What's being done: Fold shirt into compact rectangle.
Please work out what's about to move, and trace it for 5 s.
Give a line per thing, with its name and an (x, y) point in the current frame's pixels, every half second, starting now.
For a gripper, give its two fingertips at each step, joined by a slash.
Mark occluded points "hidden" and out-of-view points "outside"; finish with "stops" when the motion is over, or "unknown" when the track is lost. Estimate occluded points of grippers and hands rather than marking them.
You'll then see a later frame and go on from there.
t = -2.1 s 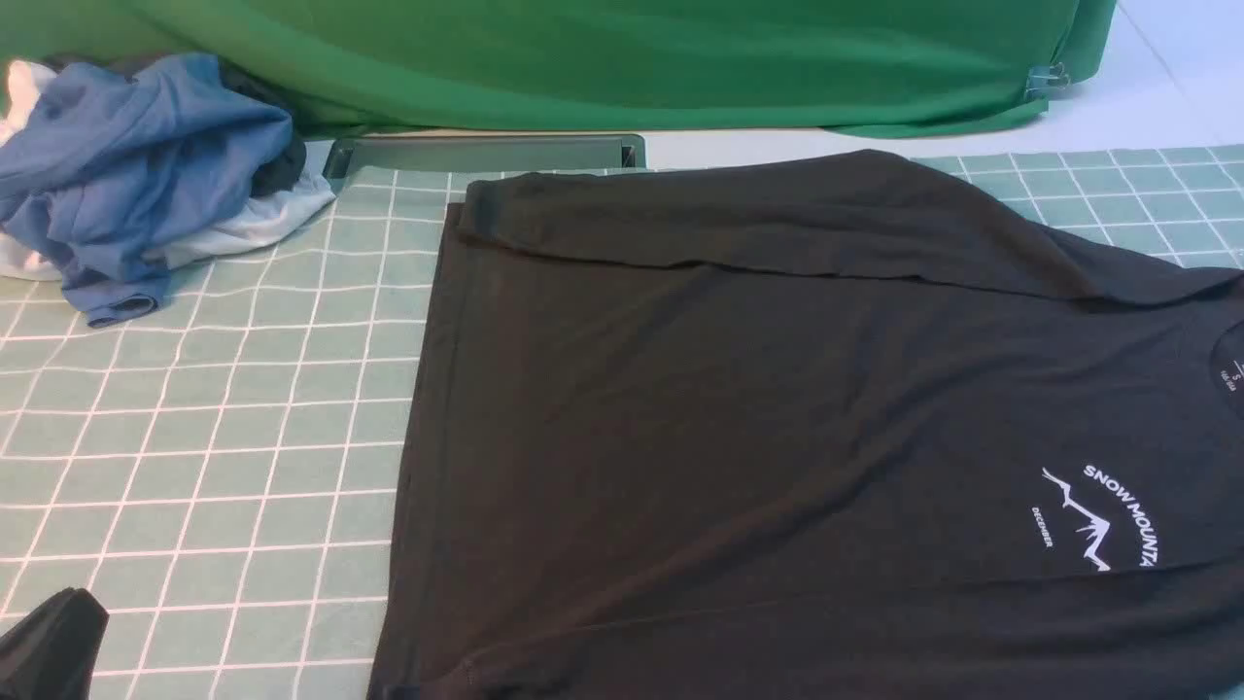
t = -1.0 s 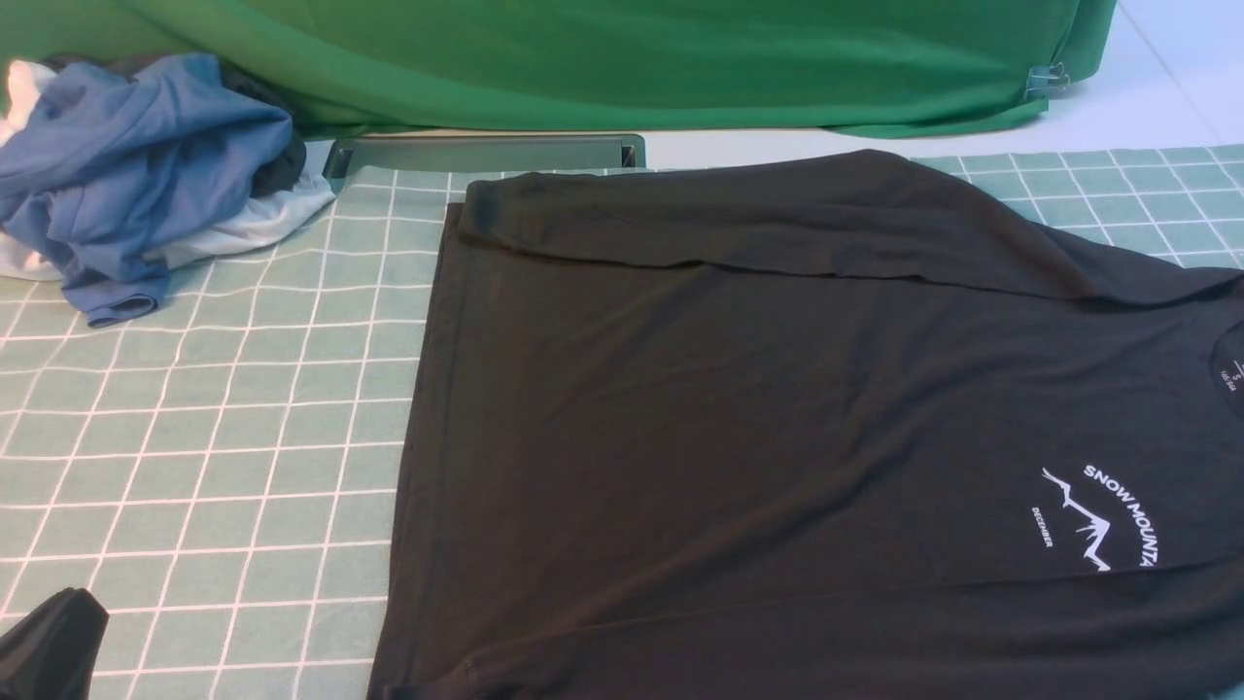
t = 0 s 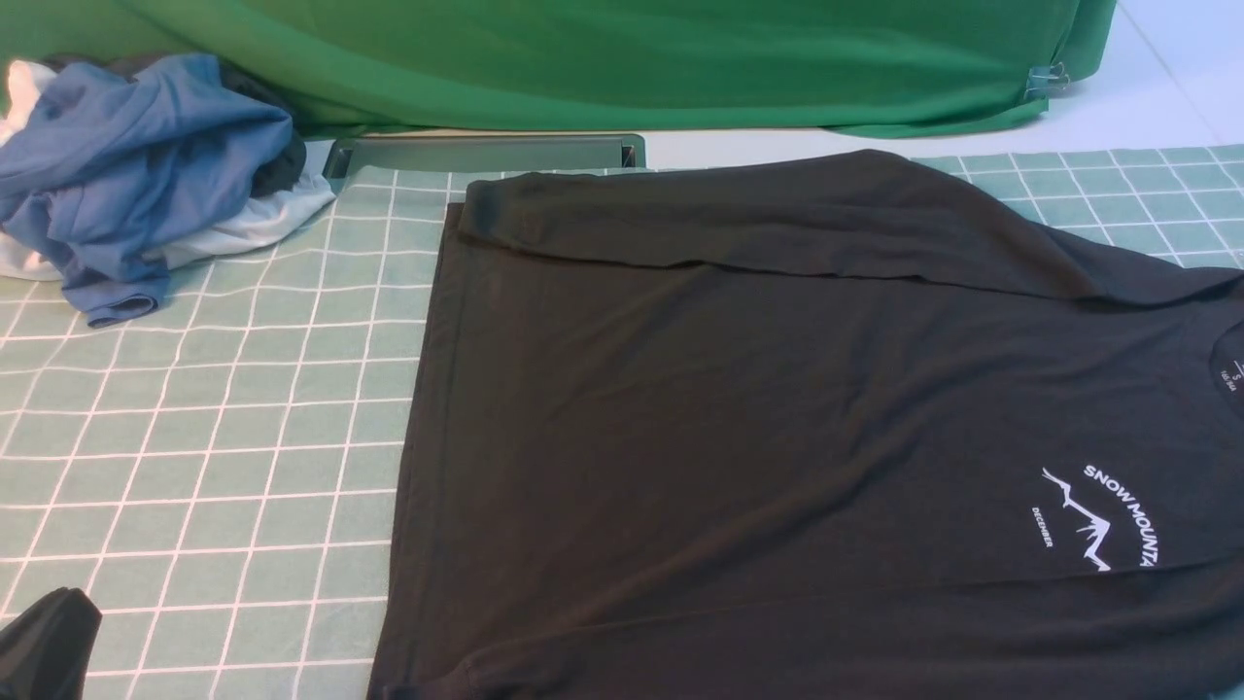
robot's left gripper: (65, 614)/(69, 614) (63, 574)/(65, 573) (67, 551)/(66, 549) outside (268, 608)/(271, 606) (376, 686)/(398, 684) (385, 696)/(447, 689) outside (400, 698)/(410, 698) outside/(448, 689) (430, 694)/(434, 693)

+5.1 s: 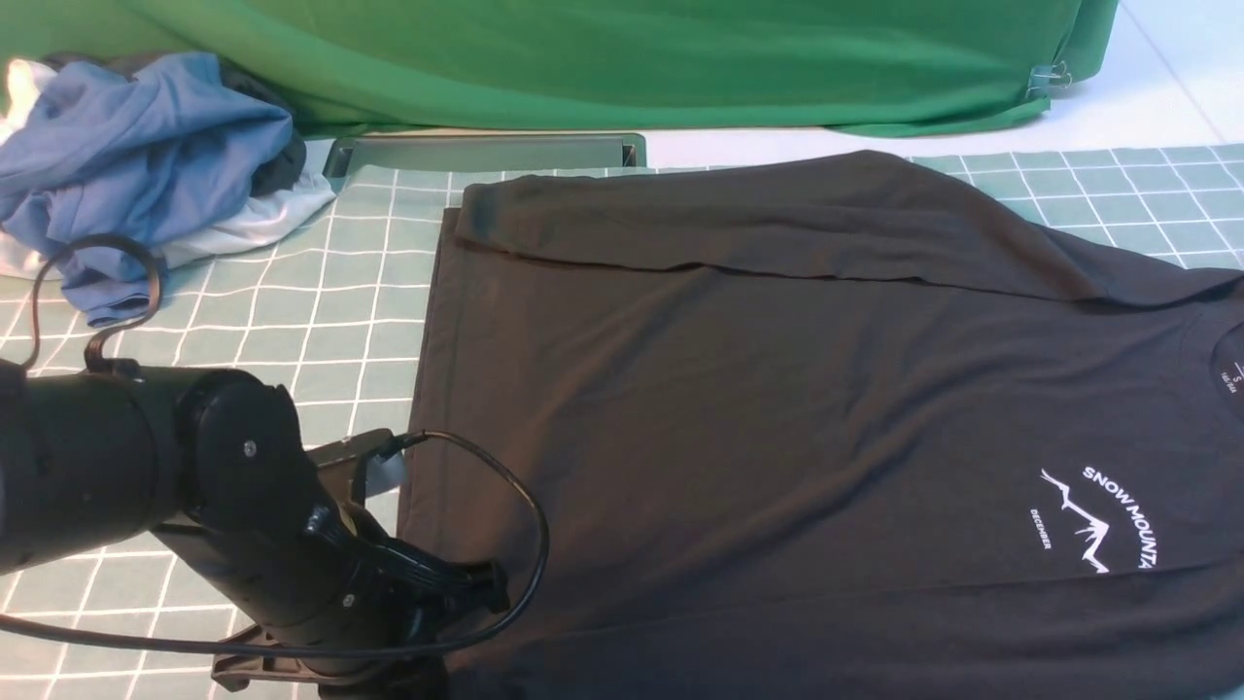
robot's left gripper: (431, 692)/(434, 691) (457, 331)/(460, 330) (436, 301)/(438, 300) (408, 225)/(445, 203) (454, 231)/(491, 203) (450, 203)/(477, 180) (471, 185)/(474, 183) (466, 239)/(510, 226) (445, 230)/(487, 224) (486, 229)/(509, 222) (510, 131)/(515, 129)

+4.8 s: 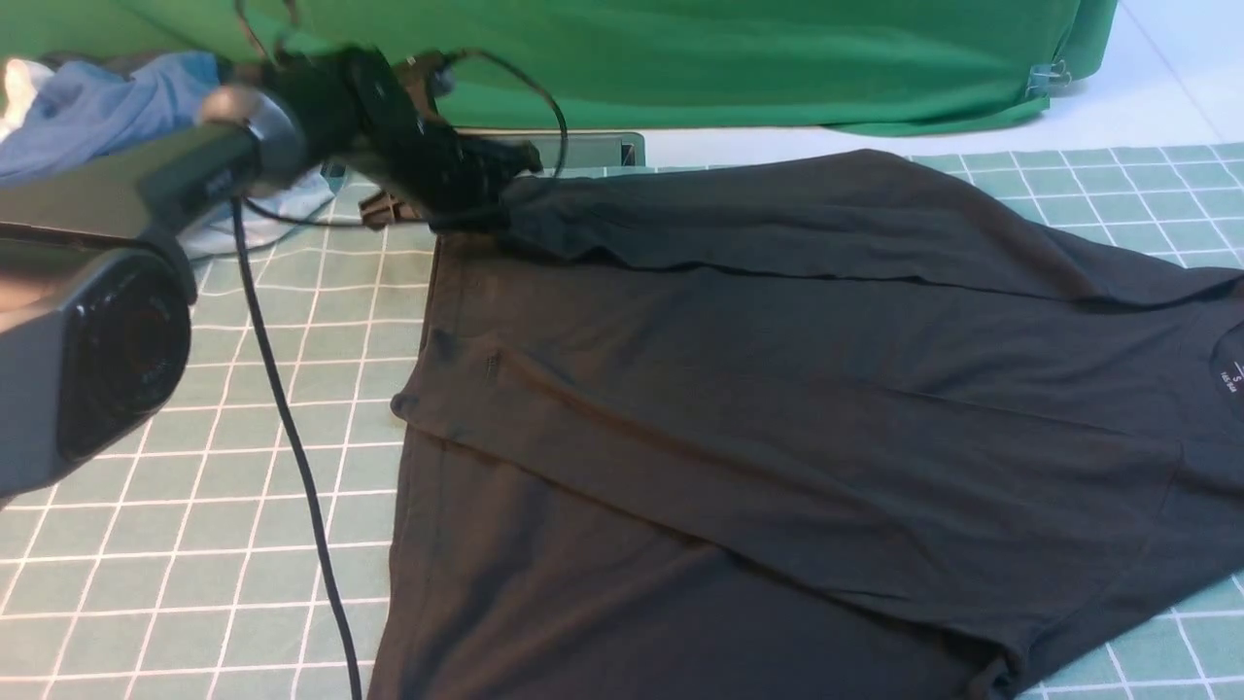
robot's left gripper: (495, 216)/(500, 215) (545, 81)/(550, 78) (486, 100)/(493, 95) (422, 464)/(429, 461) (352, 508)/(419, 486) outside outside outside outside outside outside
robot's right gripper: outside outside outside outside outside outside outside outside outside (1085, 691)/(1134, 642) outside/(1017, 656)

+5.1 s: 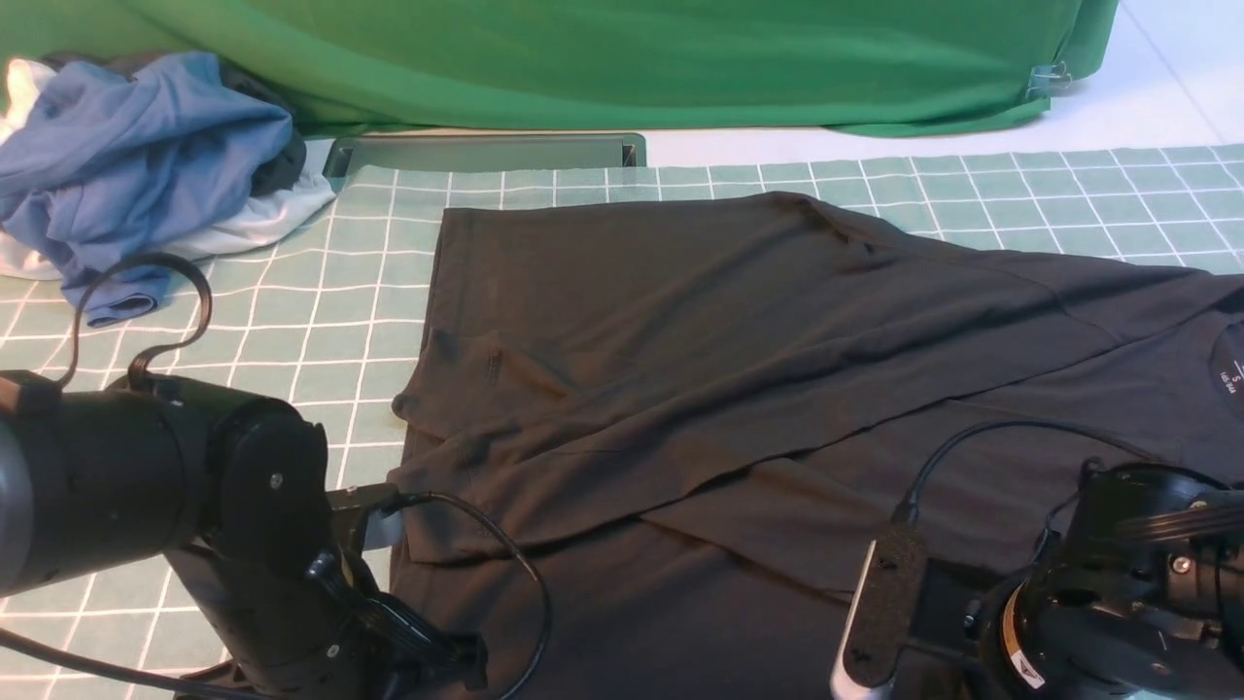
black long-sleeve shirt: (797, 455) (797, 455) (797, 455) (798, 466) (800, 482) (801, 486) (801, 486) (801, 449) (802, 401) (802, 356) (800, 339)
robot's left gripper: outside outside outside outside outside outside outside (384, 556)/(389, 553) (395, 351)/(400, 349) (456, 238)/(460, 236) (451, 205)/(470, 195)
robot's right gripper: outside/(1010, 655) (957, 685)/(979, 614) (975, 682)/(980, 663) outside outside outside outside (961, 610)/(965, 604) (935, 349)/(939, 346) (902, 261)/(906, 259) (872, 236)/(895, 227)

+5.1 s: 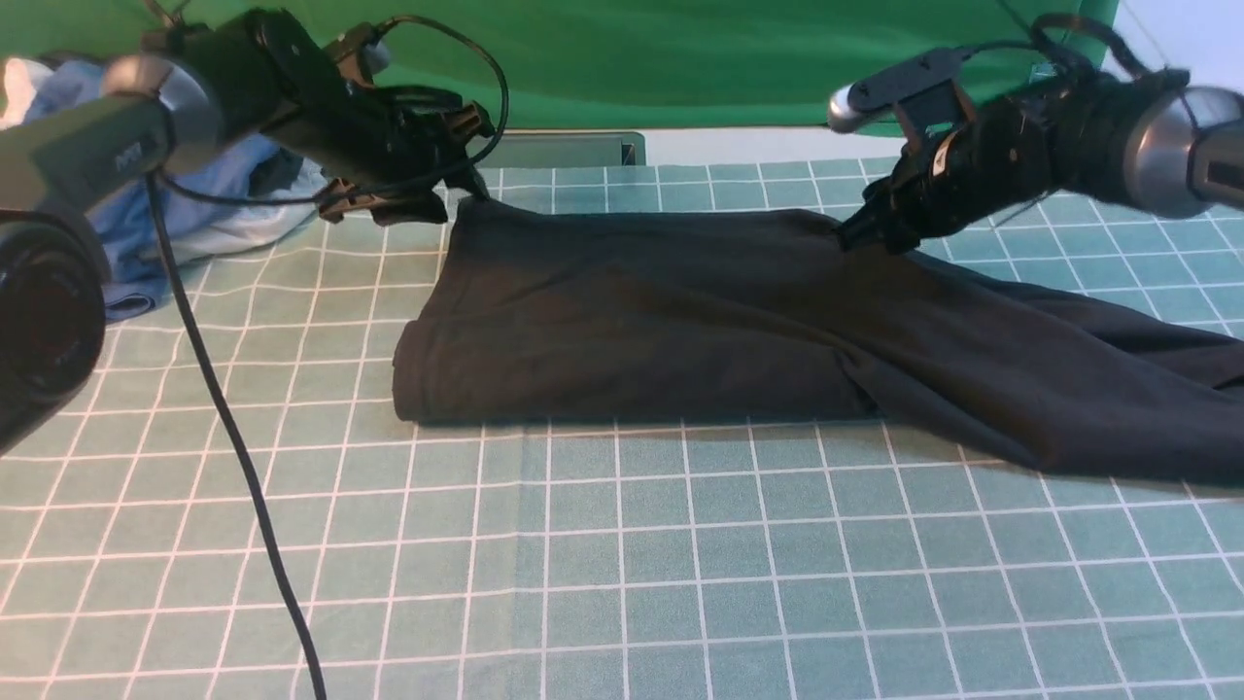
robot's left gripper: (445, 204)/(480, 186) (420, 168)/(469, 150) (385, 319)/(387, 318) (396, 337)/(398, 336) (398, 344)/(401, 343) (398, 344)/(401, 344) (398, 342)/(401, 342) (402, 336)/(404, 335) (401, 344)/(404, 343) (403, 332)/(406, 331) (397, 330)/(406, 327)
robot's right gripper: (871, 228)/(907, 214) (1000, 137)/(1004, 136) (1198, 310)/(1202, 310) (1090, 328)/(1145, 311) (1102, 357)/(1111, 353) (1122, 268)/(1127, 266) (1080, 363)/(1119, 344) (1062, 366)/(1075, 355) (1077, 277)/(1080, 274) (1064, 258)/(1102, 234) outside

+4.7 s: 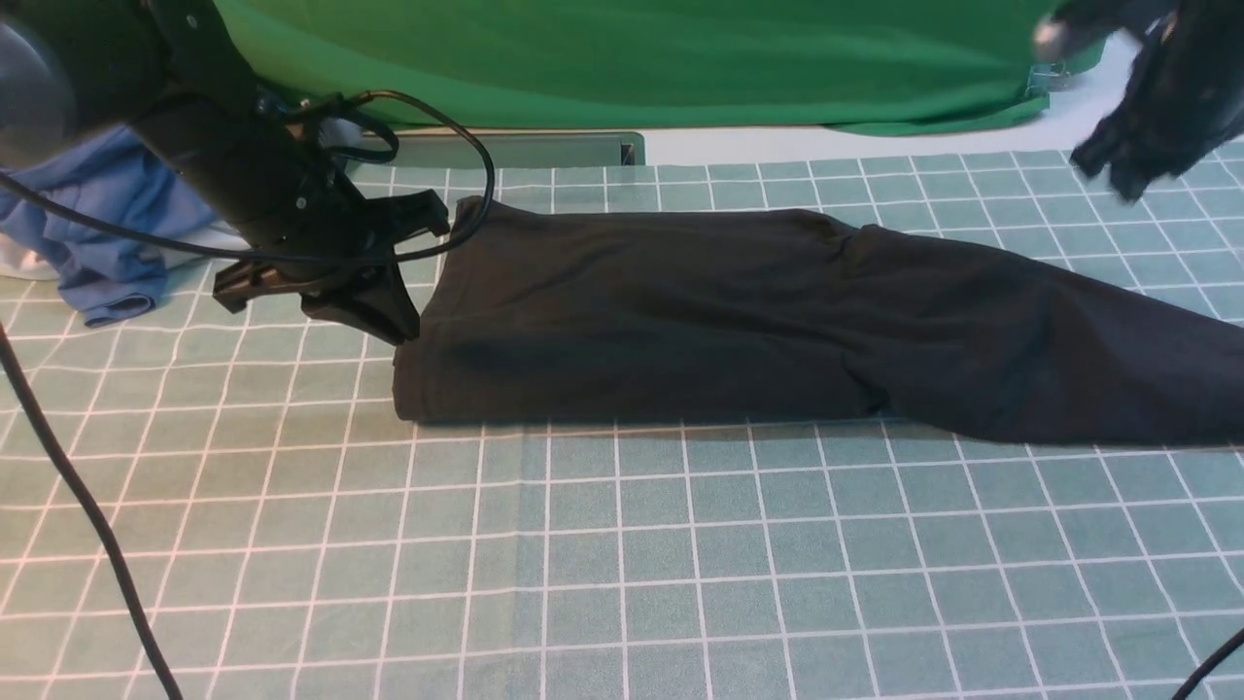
black long-sleeve shirt: (805, 327) (805, 327) (805, 327) (805, 327) (813, 328) (846, 331) (831, 316) (733, 315) (725, 331) stops
robot's left gripper: (403, 329)/(406, 328) (387, 327)/(398, 323) (388, 314)/(401, 310) (402, 300)/(416, 294) (422, 294)/(435, 287) (404, 338)/(419, 332) (341, 245)/(357, 240) (327, 241)/(343, 235) (326, 228)/(343, 221) (430, 420)/(474, 402) (479, 410)/(529, 389)
robot's right gripper: (1121, 196)/(1168, 173) outside outside outside outside outside (1038, 82)/(1047, 83) (564, 171)/(583, 171) (605, 204)/(676, 200) (895, 346)/(967, 340) (902, 392)/(970, 392)

